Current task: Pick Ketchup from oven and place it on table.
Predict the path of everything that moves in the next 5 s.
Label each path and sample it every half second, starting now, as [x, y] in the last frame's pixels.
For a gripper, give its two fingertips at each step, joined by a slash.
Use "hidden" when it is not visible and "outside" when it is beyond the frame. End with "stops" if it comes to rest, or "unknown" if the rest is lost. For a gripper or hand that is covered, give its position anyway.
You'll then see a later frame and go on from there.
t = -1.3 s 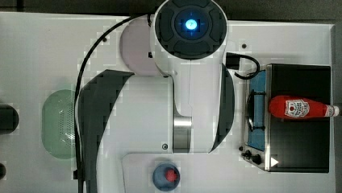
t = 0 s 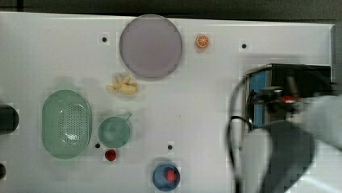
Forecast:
red ketchup bottle: [301, 108] hidden hidden hidden hidden hidden hidden [205, 86] [202, 110] [201, 124] hidden
gripper: [261, 137]/[248, 102] [325, 130]/[325, 98] [292, 127]/[290, 100] [287, 115]/[287, 96] [304, 107]/[303, 85] [238, 79]/[225, 53] [182, 102]/[168, 84] [198, 113]/[188, 98] [185, 126]/[173, 111] [189, 107]/[173, 86] [193, 89]/[171, 61]

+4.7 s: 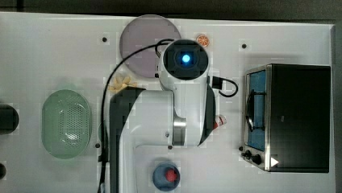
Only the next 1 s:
gripper: [186, 101]/[167, 77] [199, 88]/[175, 56] [189, 98]/[167, 69]

